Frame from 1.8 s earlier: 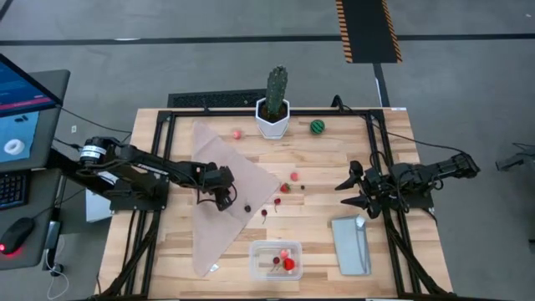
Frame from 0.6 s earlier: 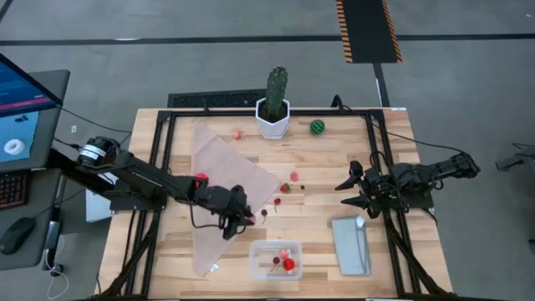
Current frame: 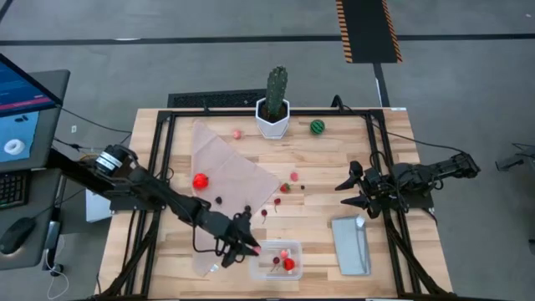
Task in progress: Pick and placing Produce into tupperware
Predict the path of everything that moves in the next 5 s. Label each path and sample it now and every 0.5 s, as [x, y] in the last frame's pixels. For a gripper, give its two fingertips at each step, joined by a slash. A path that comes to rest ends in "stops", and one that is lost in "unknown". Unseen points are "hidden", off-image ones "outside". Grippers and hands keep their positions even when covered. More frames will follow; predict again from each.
small pink peach: [257, 249] [262, 256] [264, 254] [272, 253] stops
robot's left gripper: [259, 250]/[258, 255] [265, 254]/[263, 261] [265, 247]/[262, 260] [245, 212]/[245, 225] [221, 190]/[224, 201] [217, 194]/[220, 204] [213, 185]/[217, 193] [213, 186]/[217, 196] [212, 183]/[218, 194] [214, 189]/[220, 201] [216, 192]/[222, 203]

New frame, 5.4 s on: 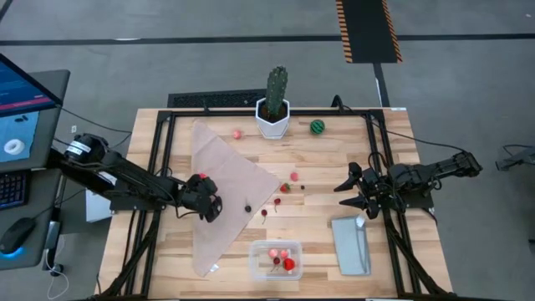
dark blackberry: hidden hidden hidden [243, 212] [258, 238] [268, 261] hidden [259, 259] stops
robot's left gripper: [216, 193]/[221, 203] [218, 196]/[220, 200] [229, 199]/[231, 204] [244, 206]/[245, 212] [261, 231]/[260, 238] [271, 251]/[270, 259] [271, 240]/[270, 255] [257, 216]/[259, 231] [222, 188]/[228, 202] [198, 168]/[202, 179] [189, 159]/[195, 169]

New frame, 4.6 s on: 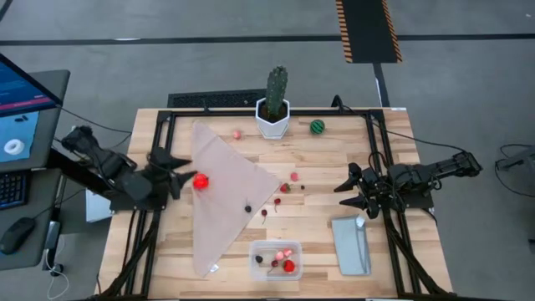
robot's left gripper: [193, 161]/[198, 171] [190, 162]/[195, 173] [190, 171]/[196, 180] [196, 169]/[203, 177] [203, 169]/[210, 176] [198, 172]/[206, 179] [192, 173]/[206, 185] [193, 174]/[206, 186] [197, 174]/[210, 187] [198, 176]/[208, 186] [201, 176]/[211, 185]

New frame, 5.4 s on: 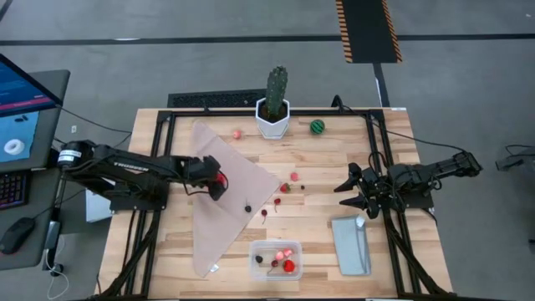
red pomegranate: [217, 179] [242, 195] [262, 218] [270, 244] [269, 251] stops
robot's left gripper: [216, 176]/[224, 185] [240, 187]/[244, 199] [266, 211]/[267, 227] [273, 242]/[273, 260] [270, 240]/[272, 260] [269, 221]/[277, 243] [245, 184]/[257, 202] [236, 151]/[247, 167] [226, 129]/[237, 136] [229, 127]/[242, 133] [231, 128]/[243, 133]

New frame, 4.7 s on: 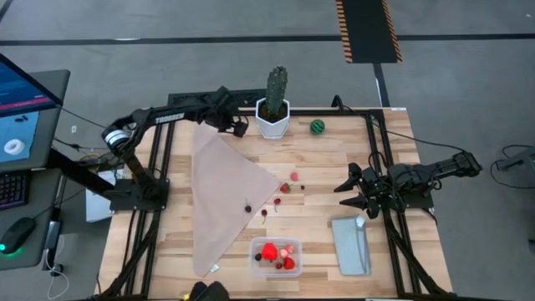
small pink peach: hidden [237, 134] [237, 134] hidden hidden hidden hidden [267, 183] [270, 227] [271, 238] [271, 241]
robot's left gripper: [232, 127]/[244, 133] [231, 127]/[243, 131] [229, 130]/[242, 134] [233, 132]/[245, 136] [235, 134]/[242, 136] [241, 140]/[244, 141] [249, 147]/[252, 150] [267, 183]/[269, 188] [270, 227]/[271, 232] [269, 246]/[270, 252] [271, 243]/[272, 255]

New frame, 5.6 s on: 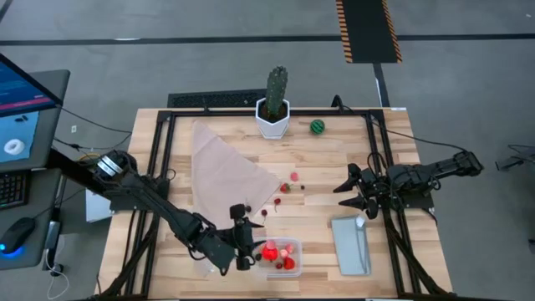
robot's left gripper: [264, 226]/[265, 239] [248, 205]/[247, 217] [236, 187]/[235, 199] [236, 177]/[235, 187] [236, 177]/[234, 188] [234, 174]/[232, 185] [215, 171]/[213, 182] [214, 167]/[214, 176] stops
robot's right gripper: [339, 203]/[334, 191] [339, 203]/[334, 191] [339, 203]/[334, 191] [338, 184]/[335, 172] [336, 158]/[339, 150] [329, 172]/[333, 163] [322, 179]/[328, 168] [310, 185]/[316, 175] [304, 186]/[310, 176] [300, 189]/[305, 179] [298, 190]/[303, 180]

